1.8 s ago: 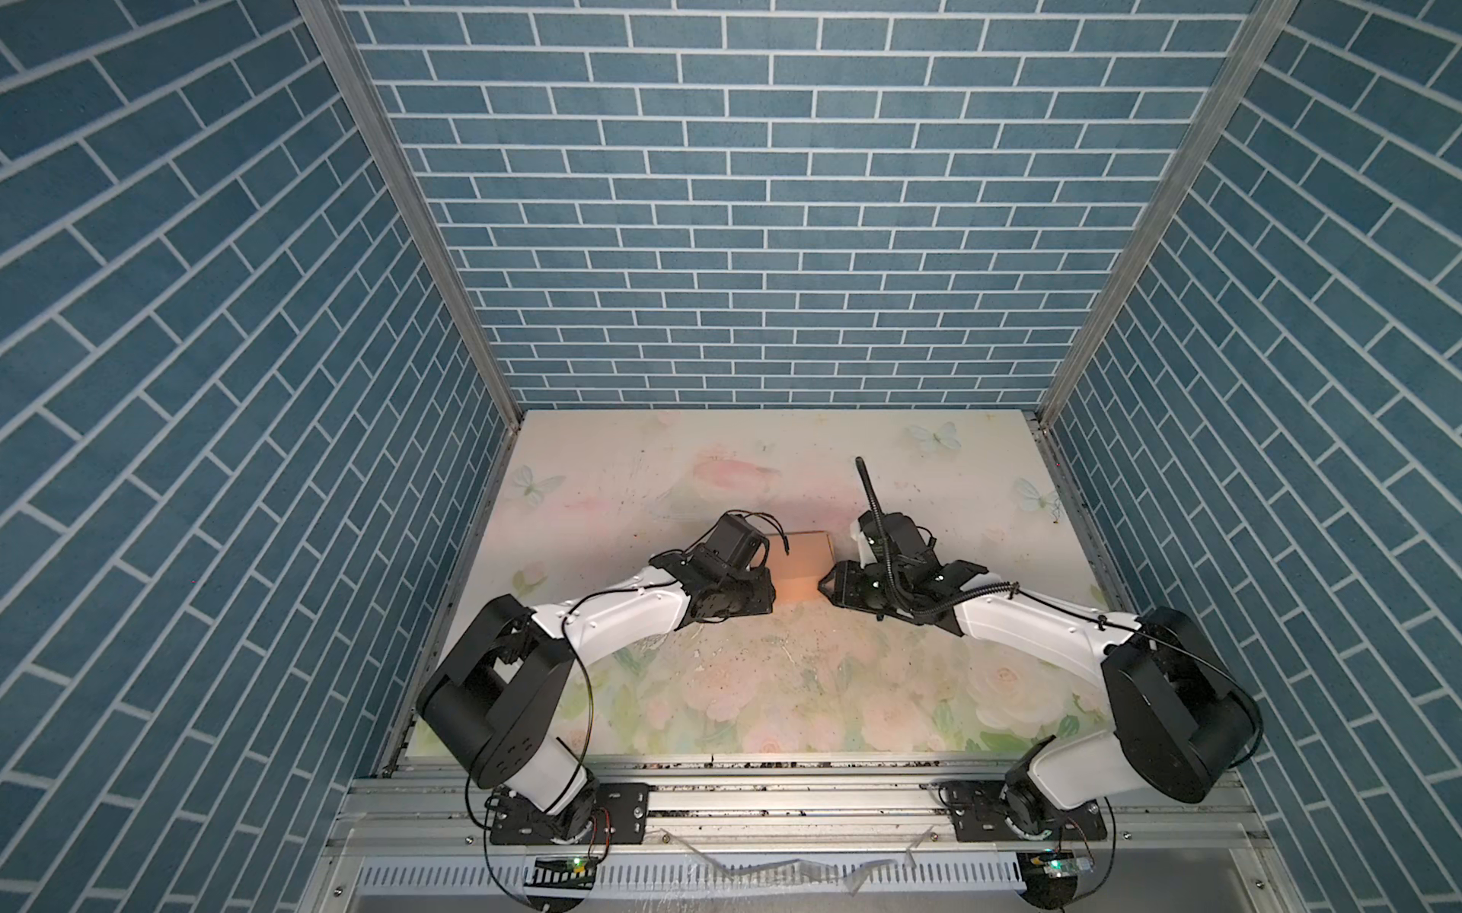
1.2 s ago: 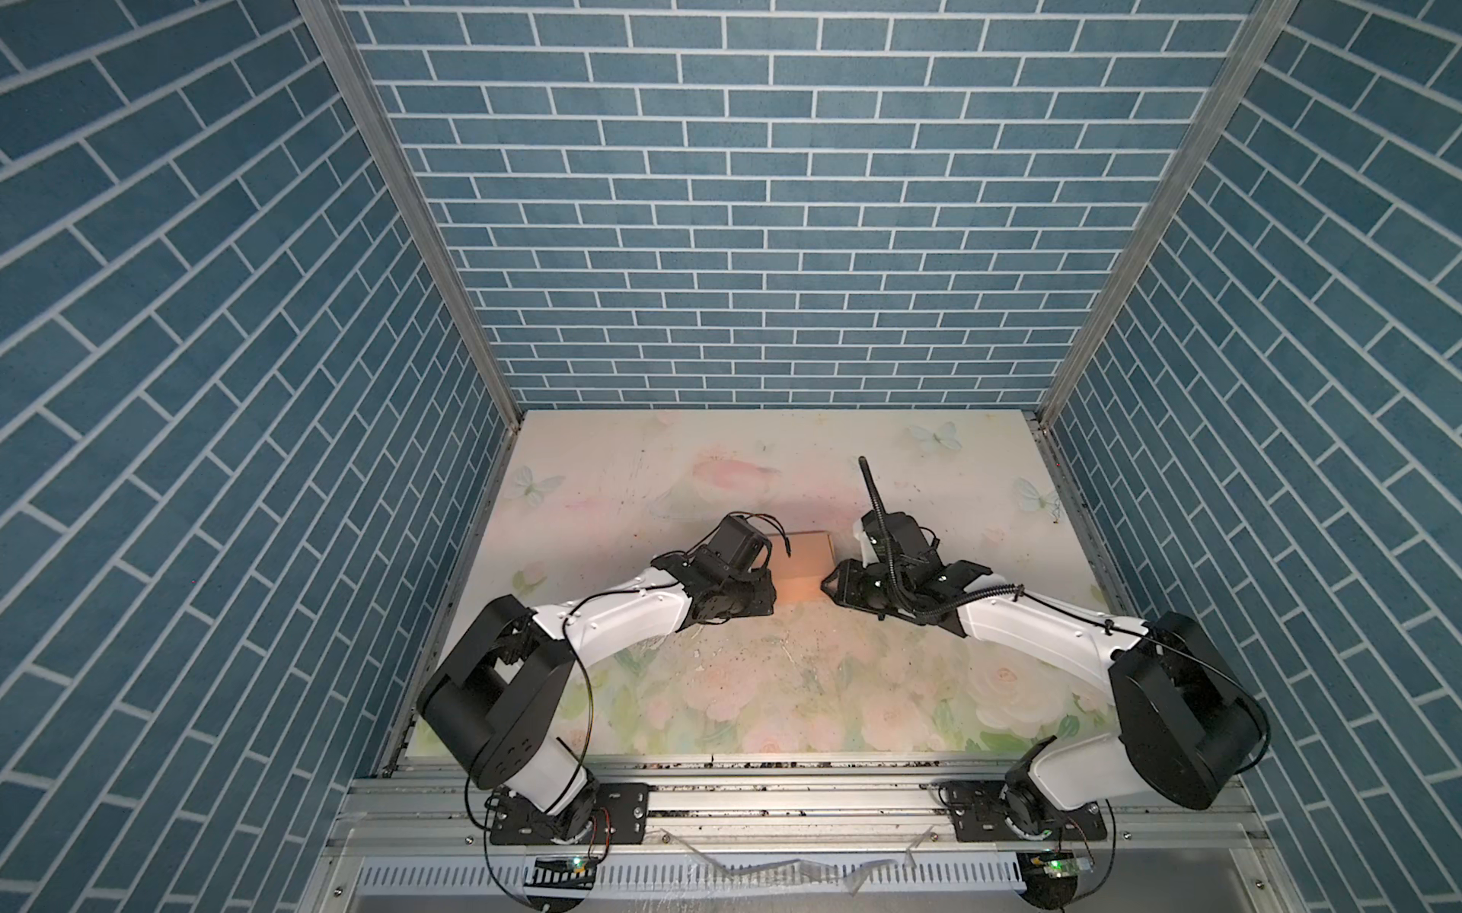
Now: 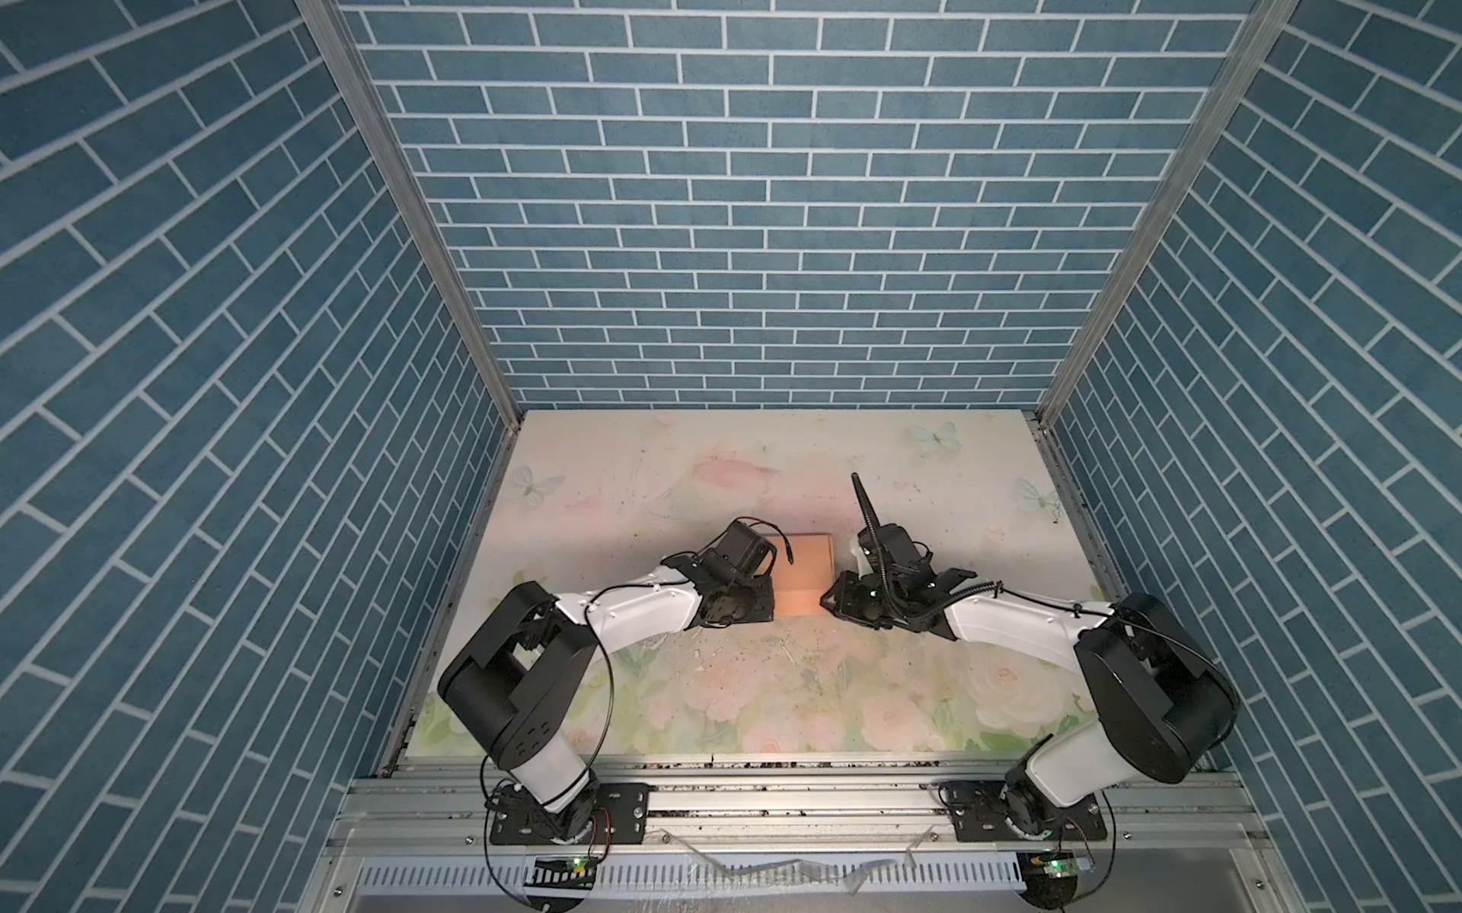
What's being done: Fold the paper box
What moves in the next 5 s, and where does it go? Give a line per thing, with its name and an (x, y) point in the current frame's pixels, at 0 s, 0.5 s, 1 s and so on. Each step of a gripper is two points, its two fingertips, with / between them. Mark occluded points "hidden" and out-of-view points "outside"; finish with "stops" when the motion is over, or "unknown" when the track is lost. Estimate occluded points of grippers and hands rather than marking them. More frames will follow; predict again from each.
orange paper box: (795, 573) (794, 573) (793, 572) (793, 569) (791, 568) (790, 568) (781, 563) (764, 562) (770, 565) stops
robot's left gripper: (751, 607)/(775, 605) (751, 604)/(774, 602) (751, 602)/(774, 601) (753, 609)/(777, 608) (750, 604)/(775, 603) (732, 590)/(757, 588) (722, 543)/(747, 540) (725, 528)/(749, 526) (736, 537)/(759, 535) (738, 553)/(761, 551) (741, 555)/(763, 553)
robot's right gripper: (820, 602)/(832, 606) (818, 600)/(830, 605) (818, 598)/(830, 603) (821, 600)/(833, 605) (820, 590)/(837, 596) (818, 586)/(835, 591) (810, 564)/(828, 565) (790, 548)/(808, 545) (813, 556)/(831, 553) (824, 579)/(843, 580) (822, 578)/(839, 579)

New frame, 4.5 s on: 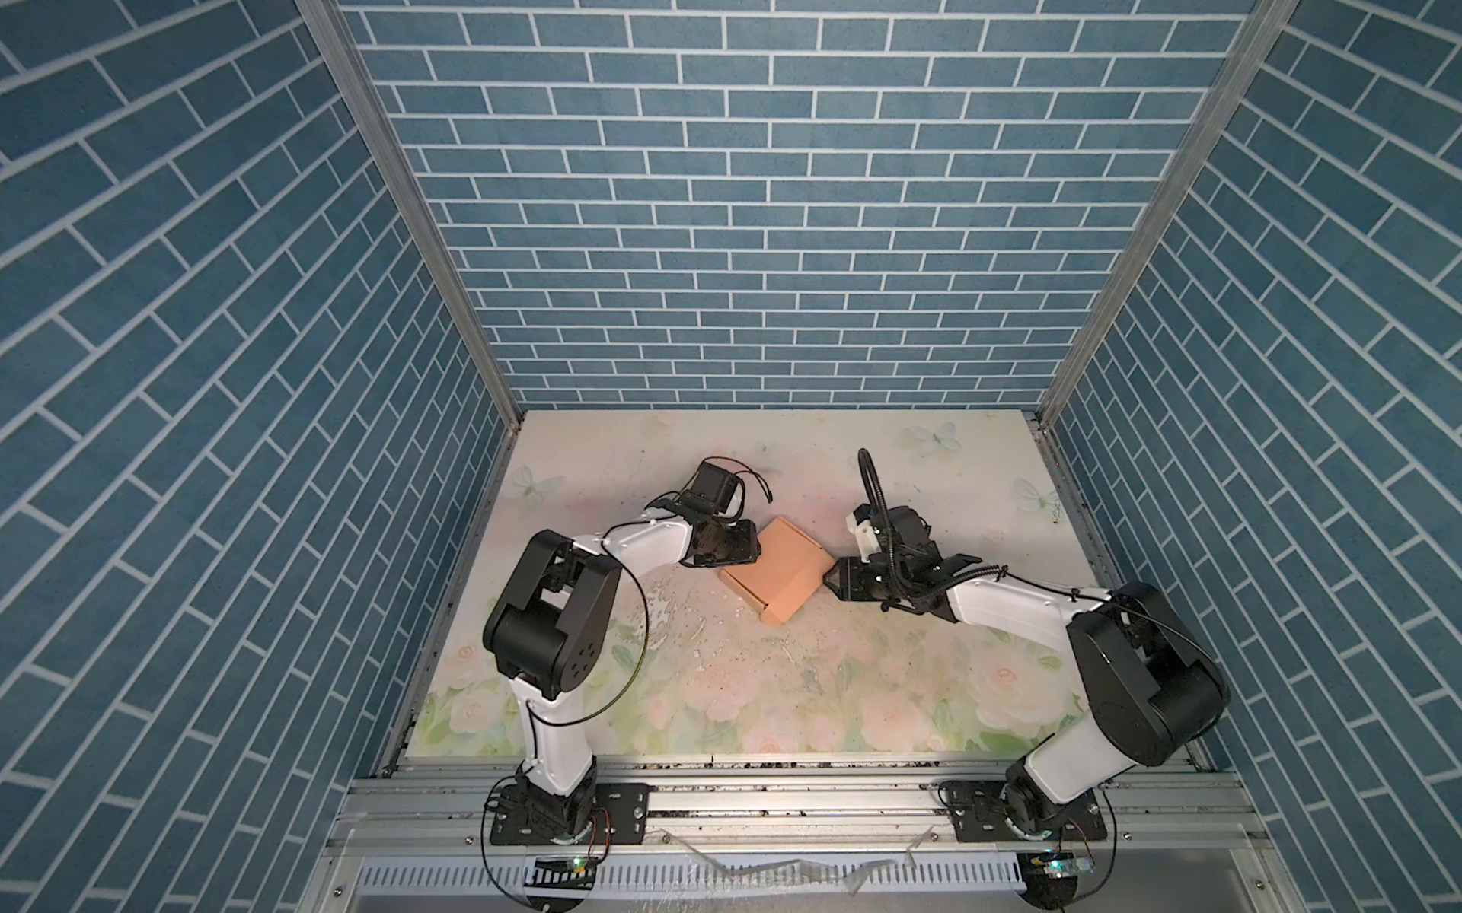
robot's left gripper: (738, 553)/(761, 551) (741, 555)/(763, 553) (725, 518)/(750, 515) (685, 600)/(710, 595) (712, 597)/(736, 593) (707, 585)/(732, 583) (705, 592)/(728, 588) (736, 599)/(757, 595) (736, 607)/(757, 603) stops
robot's right gripper: (824, 579)/(843, 580) (822, 578)/(839, 579) (843, 560)/(862, 561) (843, 528)/(862, 530) (824, 544)/(842, 545) (822, 575)/(841, 573) (837, 572)/(857, 571) (826, 581)/(844, 583) (818, 581)/(835, 583) (814, 587)/(831, 588) (808, 589)/(823, 592)

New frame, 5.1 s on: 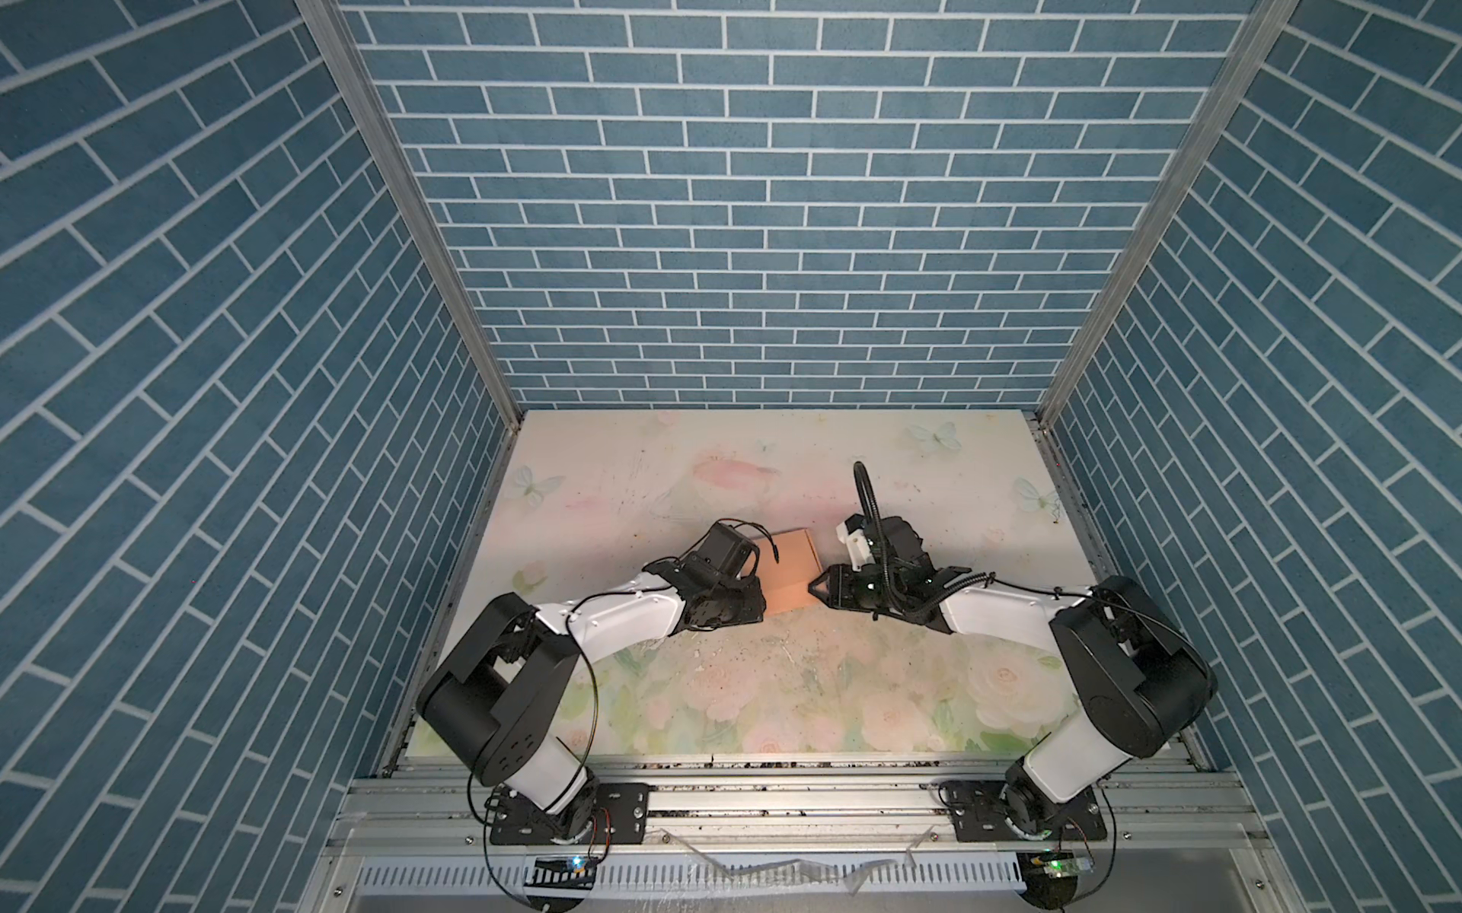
orange paper box: (779, 573) (779, 573) (779, 573) (779, 571) (774, 561) (769, 554) stops
robot's left gripper: (744, 609)/(766, 606) (745, 613)/(766, 611) (745, 616)/(767, 614) (743, 614)/(765, 611) (734, 606)/(756, 603) (729, 603)/(750, 600) (718, 591)/(741, 587) (677, 550)/(699, 543) (680, 546)/(701, 540) (685, 552)/(708, 547) (704, 555)/(726, 551)
robot's right gripper: (808, 589)/(823, 591) (809, 589)/(822, 591) (811, 591)/(822, 593) (814, 590)/(824, 592) (818, 579)/(828, 580) (817, 570)/(826, 571) (809, 552)/(818, 554) (791, 523)/(802, 525) (805, 523)/(821, 524) (803, 537)/(821, 536) (795, 556)/(813, 555)

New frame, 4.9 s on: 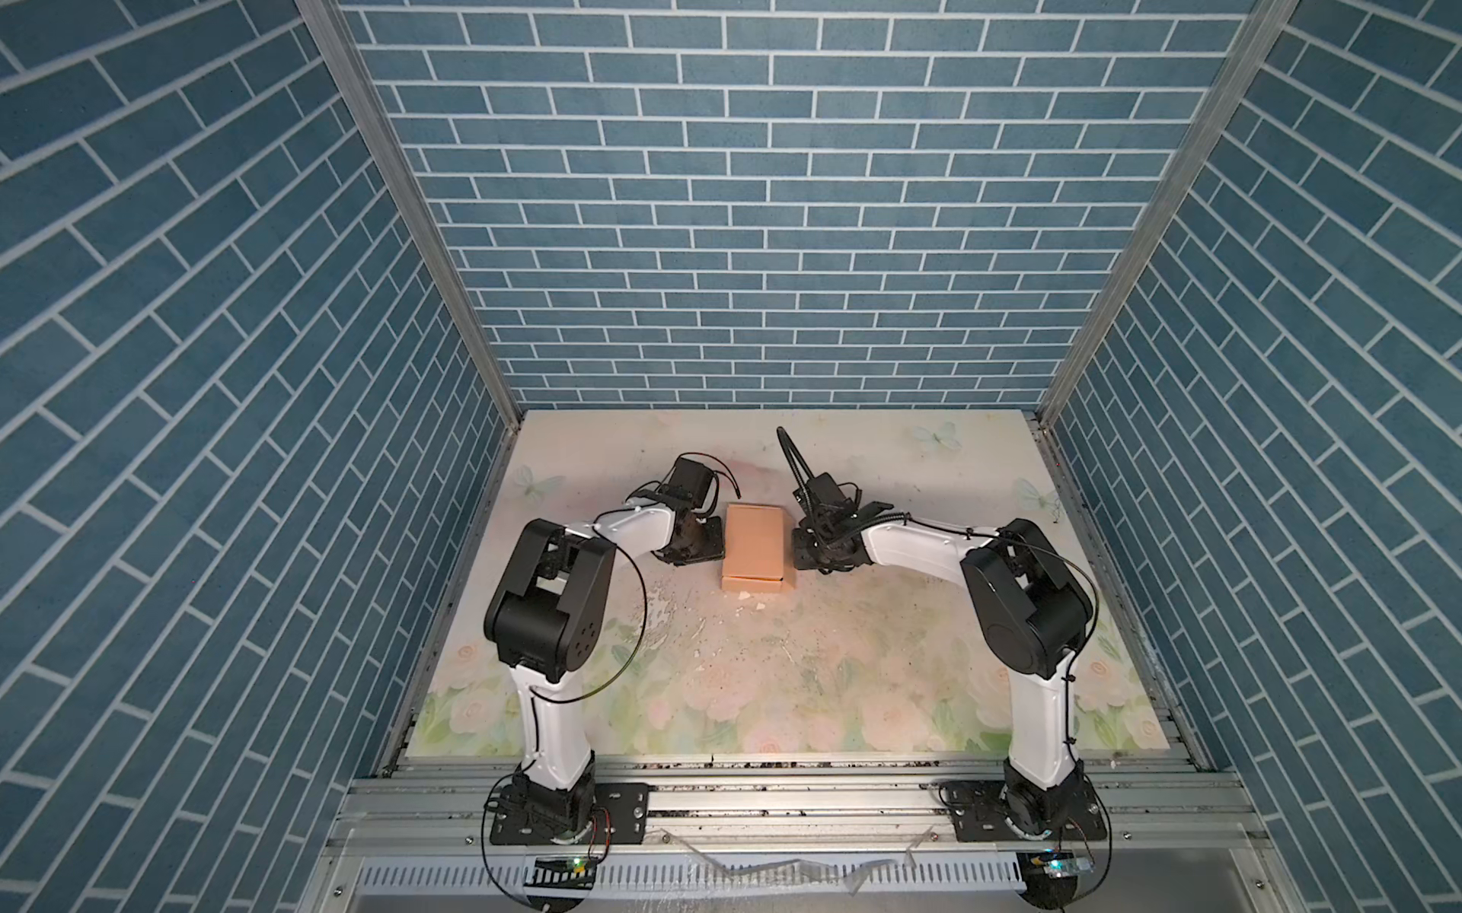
robot's left gripper: (701, 554)/(723, 551) (712, 554)/(735, 551) (713, 555)/(735, 553) (722, 559)/(745, 557) (704, 549)/(739, 547) (649, 517)/(702, 514) (602, 512)/(662, 510) (542, 537)/(601, 522) (527, 572)/(580, 556) (538, 553)/(589, 541) (578, 539)/(628, 539)
robot's right gripper: (795, 555)/(813, 554) (791, 554)/(809, 554) (790, 549)/(806, 554) (804, 564)/(822, 571) (840, 564)/(875, 566) (894, 516)/(949, 514) (944, 511)/(1004, 514) (994, 534)/(1054, 548) stops

